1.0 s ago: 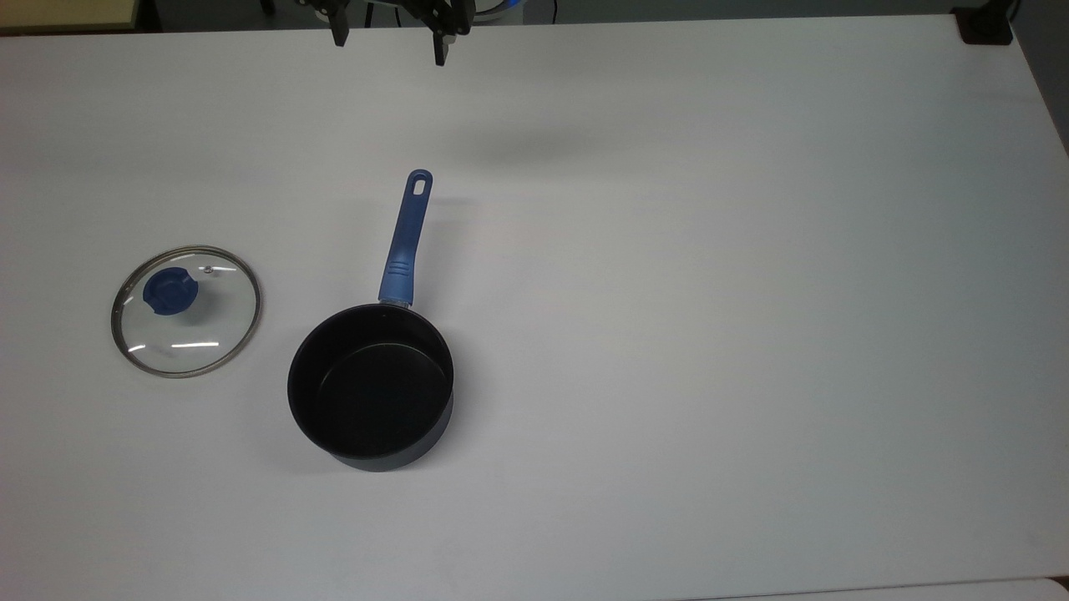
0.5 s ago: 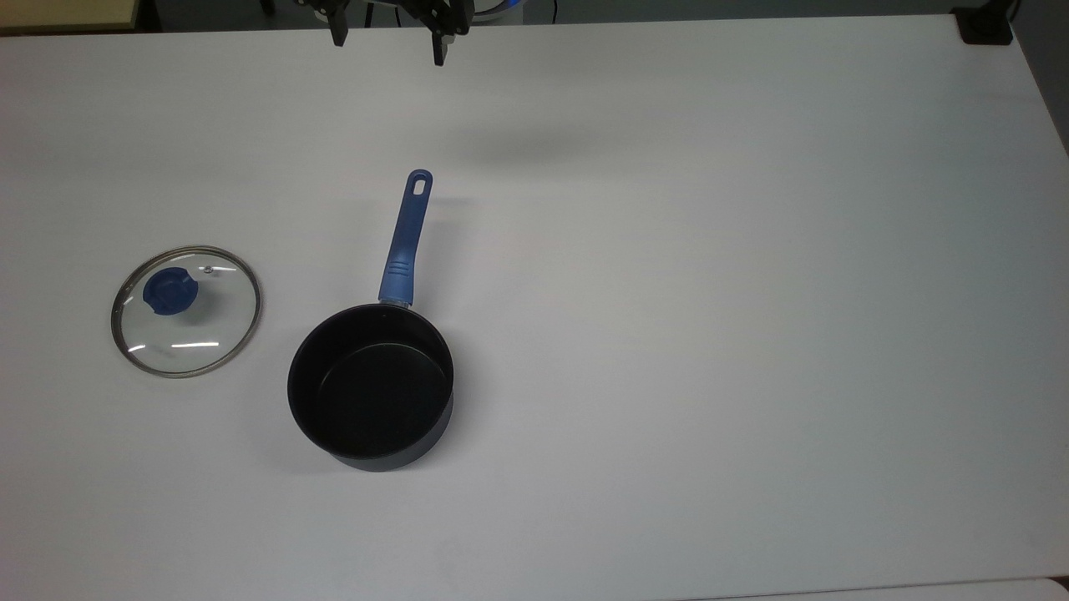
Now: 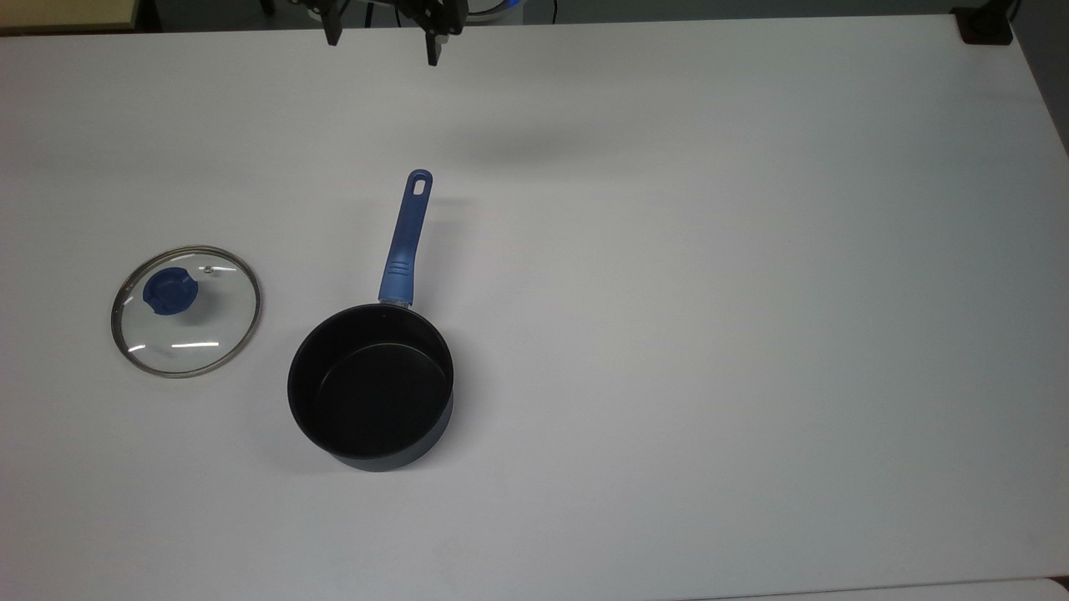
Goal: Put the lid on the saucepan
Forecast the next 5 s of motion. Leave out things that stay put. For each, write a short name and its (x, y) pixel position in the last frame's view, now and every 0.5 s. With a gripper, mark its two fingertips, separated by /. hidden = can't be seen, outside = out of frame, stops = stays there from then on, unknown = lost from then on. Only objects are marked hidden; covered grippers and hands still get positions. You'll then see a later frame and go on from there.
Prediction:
glass lid with blue knob: (185, 311) (185, 311) (185, 311) (185, 311) (185, 311) (185, 310) (181, 309) (169, 302) (150, 266) (174, 270) (320, 322)
gripper: (338, 39)/(429, 56) (250, 110)/(333, 139) (157, 169)/(219, 210) (124, 244)/(164, 291) (143, 266)/(182, 313) (148, 272)/(187, 318) (151, 283)/(180, 315) (141, 277)/(169, 310) (78, 208)/(106, 245) (134, 235)/(164, 273) (286, 286)/(325, 324)

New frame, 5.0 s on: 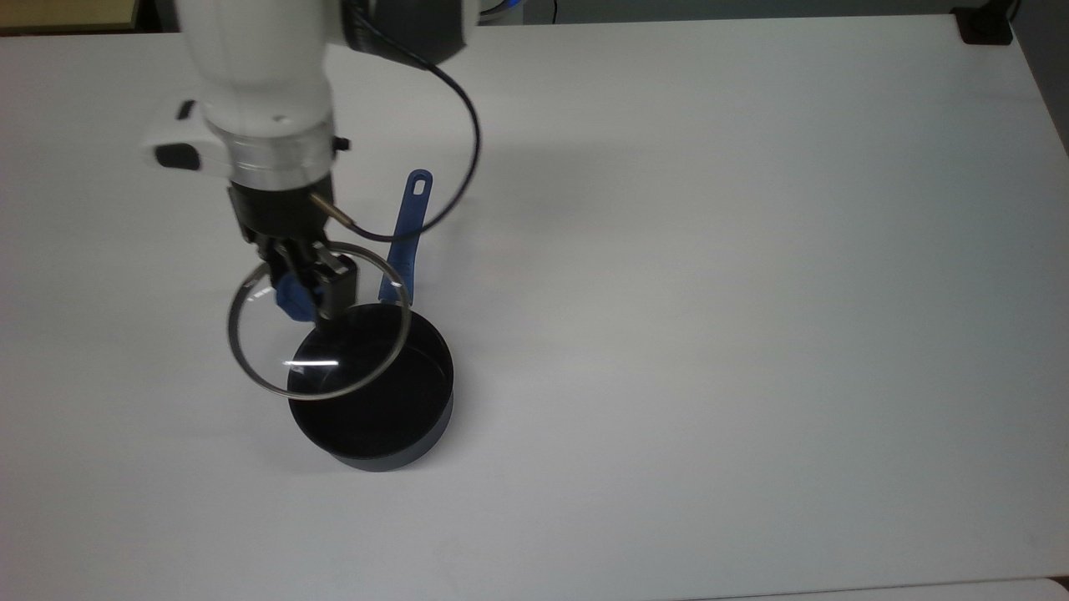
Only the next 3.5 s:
glass lid with blue knob: (319, 321) (341, 356) (364, 368) (375, 379) stops
gripper: (283, 285)/(322, 323) (312, 324)/(351, 361) (345, 342)/(386, 377) (345, 352)/(385, 387) (340, 354)/(380, 390) (330, 344)/(388, 395) (331, 231)/(405, 274) (334, 79)/(425, 97)

